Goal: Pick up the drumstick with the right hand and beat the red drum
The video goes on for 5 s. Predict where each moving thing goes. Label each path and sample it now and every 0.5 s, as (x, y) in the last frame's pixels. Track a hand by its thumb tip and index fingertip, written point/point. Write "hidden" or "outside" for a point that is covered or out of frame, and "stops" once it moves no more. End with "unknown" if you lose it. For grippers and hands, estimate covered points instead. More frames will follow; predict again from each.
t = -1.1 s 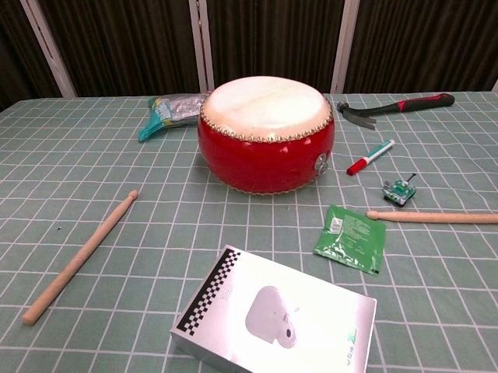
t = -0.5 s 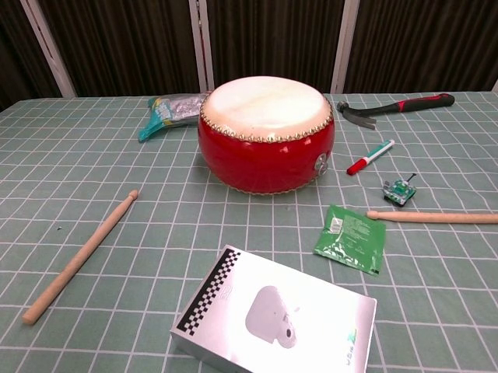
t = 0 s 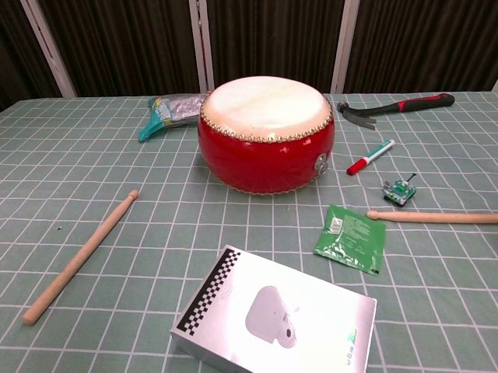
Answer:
wooden drumstick: (451, 218) (451, 218) (451, 218) (451, 218) (451, 219) (449, 214) (444, 203) (479, 83) (453, 46) (415, 40) hidden
right robot hand: outside (477, 200)/(471, 177) (465, 212)/(461, 194) (468, 218)/(465, 201) (478, 225)/(475, 211) (483, 223)/(482, 209) (482, 211)/(484, 198) outside outside (438, 32)/(447, 19) (396, 28)/(400, 22)

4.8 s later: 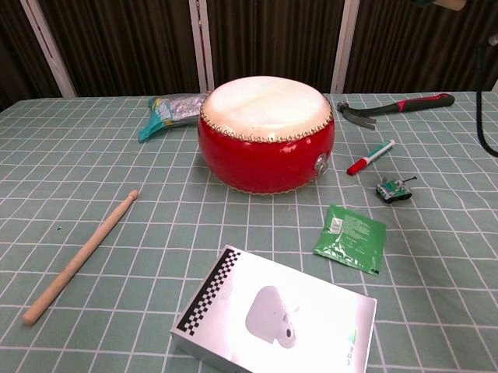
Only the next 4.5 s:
wooden drumstick: hidden (311, 93) hidden (356, 3) (344, 93) (398, 77) (465, 146) (466, 201) (461, 207) (461, 208)
right robot hand: (412, 2)/(420, 0) (372, 68)/(370, 54) (359, 29)/(362, 19) (386, 27)/(395, 7) (392, 97)/(387, 78) (448, 85)/(448, 63) outside outside outside outside

